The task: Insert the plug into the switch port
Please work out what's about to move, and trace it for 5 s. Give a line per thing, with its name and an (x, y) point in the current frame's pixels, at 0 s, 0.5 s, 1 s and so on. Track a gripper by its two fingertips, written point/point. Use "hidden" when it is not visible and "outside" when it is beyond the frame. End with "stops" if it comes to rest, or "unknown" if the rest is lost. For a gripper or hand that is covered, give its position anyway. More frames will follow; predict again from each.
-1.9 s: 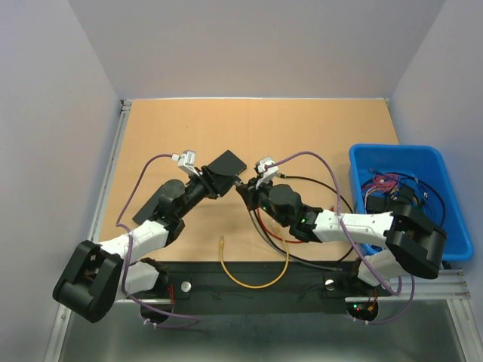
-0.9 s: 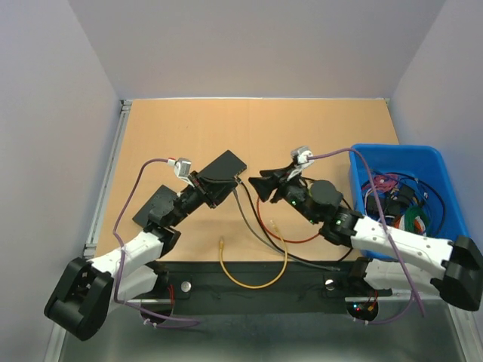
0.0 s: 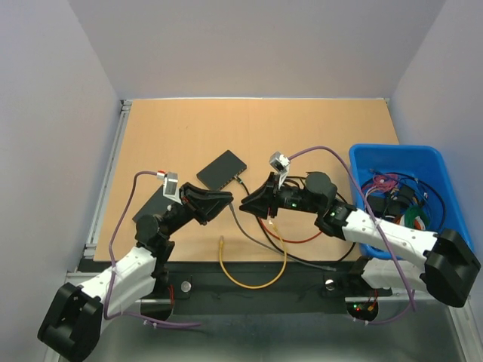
robot's left gripper: (231, 194)/(232, 195) (233, 194)/(234, 196) (233, 195)/(234, 196) (233, 196)/(233, 197) (232, 196)/(233, 197) (231, 196)/(232, 197) (228, 193)/(229, 194) (210, 177)/(220, 186) (198, 163)/(214, 160) (204, 161)/(216, 157) (207, 159)/(218, 155)
robot's right gripper: (239, 209)/(240, 204) (233, 208)/(234, 203) (231, 209)/(232, 204) (230, 209)/(231, 204) (229, 209)/(230, 206) (230, 209)/(230, 207) (232, 204)/(233, 203) (233, 201)/(234, 200) (234, 199)/(236, 198) (233, 194)/(235, 193) (230, 191)/(233, 190)

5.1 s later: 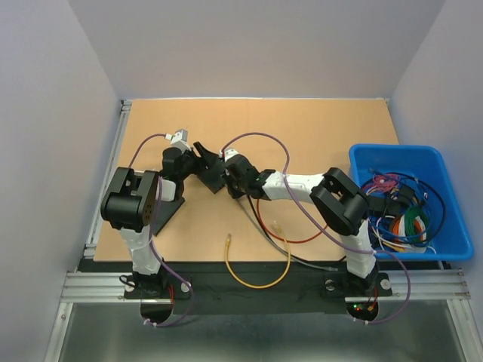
black network switch with visible ports: (222, 171) (222, 171) (222, 171) (222, 171) (222, 171) (222, 171) (222, 171) (223, 168) (222, 162) (221, 159) (220, 158)
grey network cable: (273, 244) (272, 243) (270, 241) (270, 241) (269, 240) (268, 238) (267, 238) (267, 235) (267, 226) stops
black network cable: (332, 262) (332, 262) (332, 262) (332, 262) (332, 262) (332, 262) (332, 262) (332, 262) (328, 256) stops
robot's left gripper: (207, 158)/(218, 155) (207, 159)/(218, 154) (210, 160)/(221, 156) (211, 159)/(222, 156) (211, 158)/(221, 155) (212, 158)/(222, 156) (213, 157)/(221, 155) stops
robot's right gripper: (230, 191)/(232, 190) (229, 192)/(231, 191) (227, 193)/(230, 192) (229, 191)/(231, 190) (228, 191)/(230, 190) (226, 191)/(228, 189) (226, 190)/(228, 188) (228, 187)/(230, 185) (224, 177)/(226, 175) stops

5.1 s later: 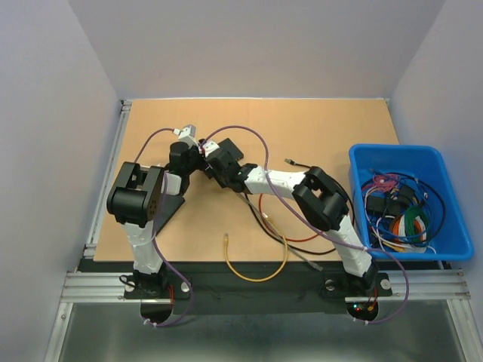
black network switch with visible ports: (220, 158) (220, 155) (220, 155) (220, 155) (220, 155) (220, 155) (220, 152) (219, 148) stops
grey network cable: (267, 222) (266, 221) (266, 221) (266, 221) (266, 221) (266, 221) (265, 218) (262, 214) stops
black network cable: (327, 253) (326, 251) (326, 251) (326, 251) (326, 251) (326, 251) (325, 248) (323, 244) stops
robot's left gripper: (215, 155)/(223, 153) (198, 146)/(205, 142) (193, 143)/(200, 139) (199, 147)/(206, 143) (203, 148)/(209, 144) (205, 148)/(210, 145) (207, 146)/(210, 144) (220, 151)/(223, 150) (213, 151)/(218, 149) (199, 133)/(206, 130) (201, 177)/(218, 174)
robot's right gripper: (223, 175)/(225, 173) (223, 175)/(236, 166) (234, 174)/(248, 167) (229, 176)/(239, 171) (227, 178)/(235, 173) (229, 177)/(231, 177) (229, 175)/(230, 174) (226, 165)/(227, 164) (222, 162)/(234, 154) (238, 167)/(256, 158) (254, 216)/(267, 209)

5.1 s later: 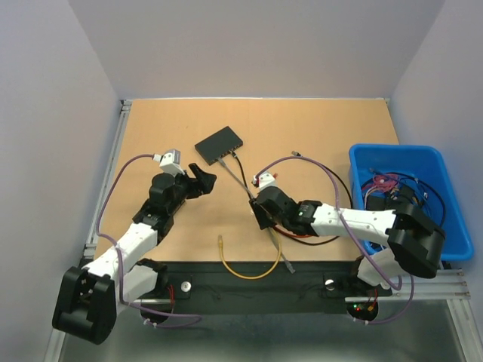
yellow network cable: (264, 275) (264, 275) (263, 275) (260, 273) (255, 265) (245, 261) (236, 257) (234, 257) (235, 266) (243, 275) (253, 286)
robot's left gripper: (198, 178)/(215, 175) (190, 183)/(208, 179) (191, 184)/(208, 181) (191, 185)/(208, 181) (191, 184)/(208, 180) (205, 178)/(219, 179) (223, 183)/(234, 187) (230, 184)/(239, 186) (225, 183)/(236, 188) (215, 184)/(224, 195) (216, 191)/(222, 207)
robot's right gripper: (257, 217)/(269, 210) (257, 219)/(267, 213) (258, 216)/(263, 213) (261, 214)/(262, 213) (259, 207)/(260, 206) (248, 208)/(249, 207) (238, 196)/(239, 195) (236, 195)/(237, 194) (231, 202)/(232, 201) (235, 208)/(236, 207) (230, 226)/(230, 224)

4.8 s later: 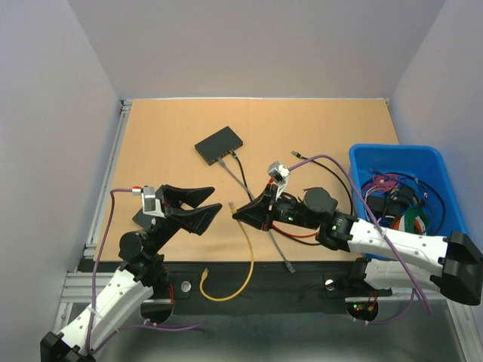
yellow network cable: (248, 280) (258, 290) (255, 289) (254, 286) (257, 280) (262, 254) (264, 251) (265, 251) (265, 251) (265, 251) (269, 256)
robot's left gripper: (214, 187)/(221, 202) (220, 194)/(225, 210) (226, 201)/(228, 212) (226, 209)/(226, 209) (227, 205)/(227, 205) (220, 182)/(220, 182) (217, 182)/(217, 182) (218, 183)/(218, 183) (218, 183)/(218, 183) (217, 183)/(218, 183) (209, 183)/(221, 183)
robot's right gripper: (232, 217)/(232, 216) (228, 228)/(228, 227) (223, 225)/(223, 224) (223, 221)/(223, 219) (221, 217)/(226, 202) (228, 199)/(243, 187) (215, 210)/(229, 197) (218, 198)/(227, 191) (218, 196)/(223, 192) (217, 194)/(219, 193) (220, 197)/(223, 195)

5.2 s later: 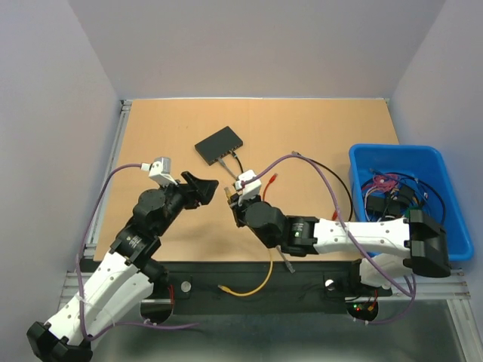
plain flat black switch box: (158, 210) (158, 210) (158, 210) (158, 210) (160, 211) (165, 217) (166, 217) (180, 216) (190, 218) stops
yellow network cable: (271, 258) (278, 262) (283, 268) (283, 273) (283, 273) (282, 272) (282, 272) (281, 277) (280, 276) (274, 270) (266, 264)
robot's left gripper: (200, 183)/(216, 181) (171, 196)/(189, 181) (141, 212)/(151, 190) (141, 209)/(148, 187) (138, 213)/(144, 191) (139, 221)/(140, 199) (150, 210)/(156, 190) (174, 195)/(183, 180) (192, 192)/(204, 179) (196, 191)/(209, 181) (196, 190)/(209, 183)
robot's right gripper: (229, 199)/(231, 198) (245, 202)/(247, 200) (246, 210)/(249, 209) (243, 216)/(245, 215) (242, 216)/(245, 215) (240, 217)/(243, 215) (240, 218)/(242, 217) (240, 226)/(242, 225) (236, 225)/(238, 224) (225, 235)/(227, 234) (214, 237)/(216, 236)

